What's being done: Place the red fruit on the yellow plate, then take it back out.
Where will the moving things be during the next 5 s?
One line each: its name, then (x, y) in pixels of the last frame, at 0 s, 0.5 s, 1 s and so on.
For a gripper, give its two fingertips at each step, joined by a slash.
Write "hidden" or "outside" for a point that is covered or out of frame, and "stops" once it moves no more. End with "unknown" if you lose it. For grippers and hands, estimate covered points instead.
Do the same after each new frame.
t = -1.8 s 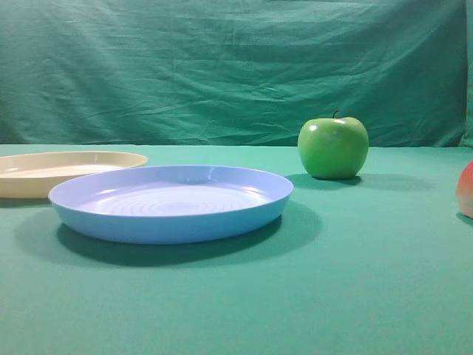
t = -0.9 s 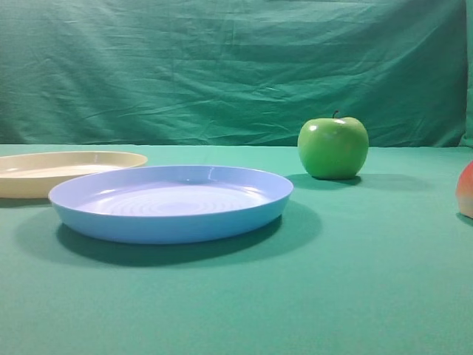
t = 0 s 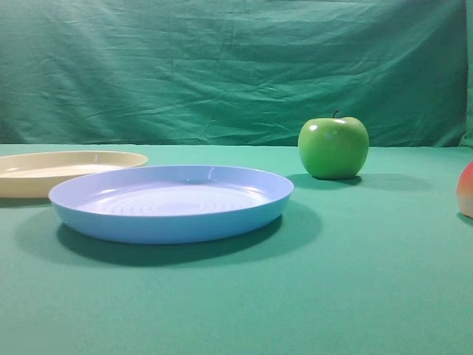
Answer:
red fruit: (469, 189) (469, 189) (469, 189) (469, 189) (469, 189) (469, 189) hidden hidden hidden (102, 15) (85, 79)
black robot gripper: outside outside outside outside (466, 204)/(472, 197) (450, 213)/(472, 205) (464, 207)/(472, 201) outside outside (69, 21)/(129, 1) (43, 83)/(111, 67)

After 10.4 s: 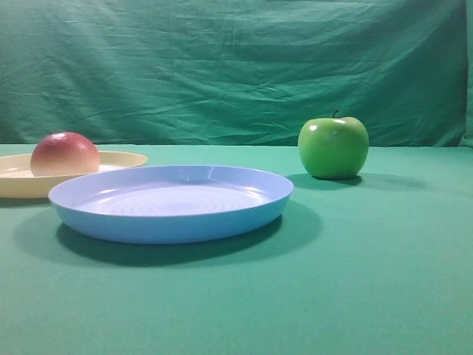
red fruit: (65, 156) (65, 156) (65, 156) (65, 156) (65, 156) (65, 156) (65, 156) (65, 156) (65, 156) (80, 142) hidden
black robot gripper: outside outside outside outside outside outside (104, 78)/(118, 80) (49, 127)/(104, 126) (22, 164)/(106, 160) (48, 157)/(107, 146) outside

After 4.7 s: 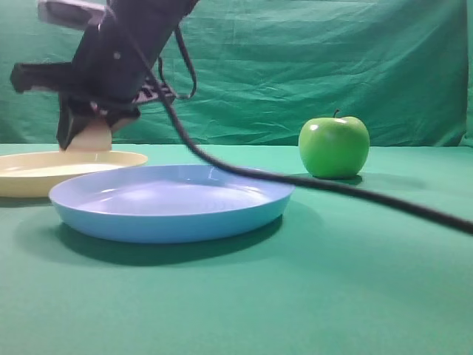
black robot gripper: (63, 148)/(110, 133) outside outside outside (471, 179)/(472, 185) (453, 119)/(459, 123) (438, 67)/(446, 69) outside outside outside outside

